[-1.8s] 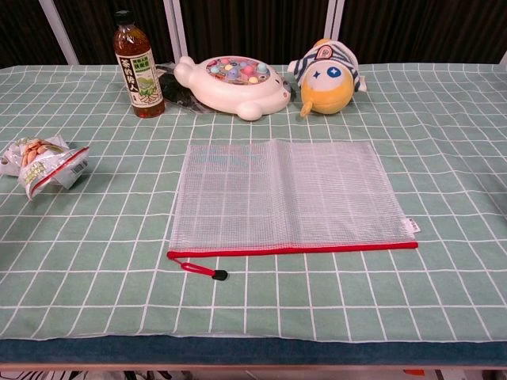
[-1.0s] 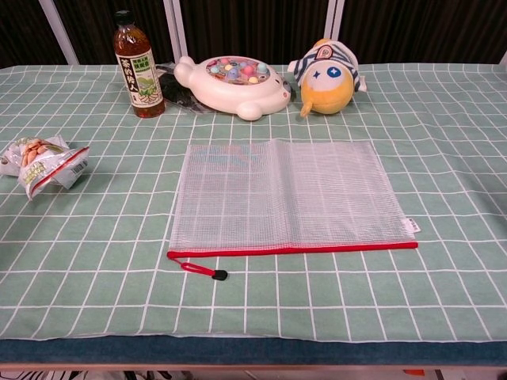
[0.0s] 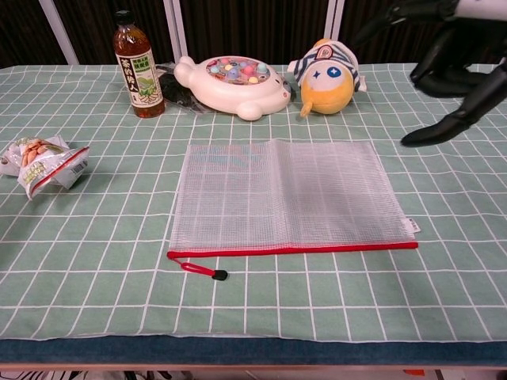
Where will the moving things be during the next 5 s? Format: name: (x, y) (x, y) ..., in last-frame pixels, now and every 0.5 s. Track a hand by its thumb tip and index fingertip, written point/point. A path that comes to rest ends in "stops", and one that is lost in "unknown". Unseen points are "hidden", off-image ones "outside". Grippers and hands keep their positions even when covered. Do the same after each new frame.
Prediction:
mesh pouch with red zipper: (287, 198) (287, 198) (287, 198) (287, 198) (287, 198) (287, 198) (287, 198) (287, 198) (288, 198) (289, 198) (299, 191)
right robot hand: (402, 142)/(354, 42) (282, 212)/(251, 147) (214, 255)/(203, 217) (204, 275)/(200, 250) (204, 281)/(202, 260) (205, 281)/(203, 266) (206, 276)/(204, 268) (206, 279)/(205, 272) (207, 278)/(207, 272) (205, 240)/(203, 234) (213, 157)/(210, 152)

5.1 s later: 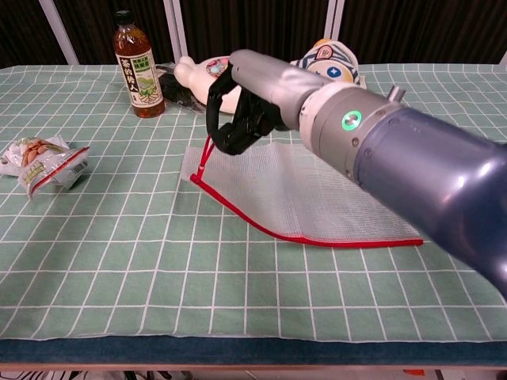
mesh pouch with red zipper: (301, 189) (309, 176) (309, 173) (309, 173) (309, 174) (309, 174) (309, 175) (309, 175) (309, 168) (311, 156) (288, 136)
left robot hand: outside (19, 44)/(48, 0) (106, 64)/(136, 22) (158, 101)/(181, 74) (171, 120)/(187, 103) (189, 125)/(199, 111) (194, 123)/(199, 114) (197, 122)/(201, 116) (197, 106)/(201, 101) (197, 74)/(204, 67) (201, 32)/(205, 25)
right robot hand: (215, 139)/(212, 133) (197, 76)/(195, 70) (192, 64)/(189, 58) (190, 67)/(187, 61) (189, 69)/(186, 63) (189, 72)/(186, 64) (190, 73)/(187, 66) (190, 73)/(187, 66) (194, 71)/(190, 64) (210, 69)/(206, 62) (242, 78)/(238, 70)

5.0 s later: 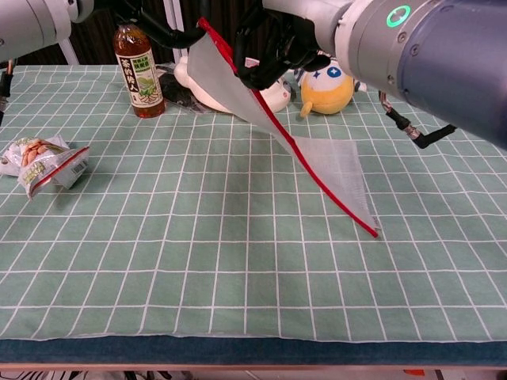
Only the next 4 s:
mesh pouch with red zipper: (288, 136) (258, 104) (236, 70) (238, 65) (259, 57) (269, 65) (288, 95) (313, 181) (318, 201)
left robot hand: (201, 32)/(205, 25) (200, 5)/(204, 0) outside outside outside outside (155, 2)/(178, 0) (121, 31)/(140, 0) outside
right robot hand: (242, 78)/(238, 70) (261, 85)/(258, 78) (301, 87)/(298, 80) (370, 75)/(368, 68) (440, 56)/(439, 49) (471, 55)/(469, 45) (474, 64)/(469, 39) (481, 72)/(496, 20) outside

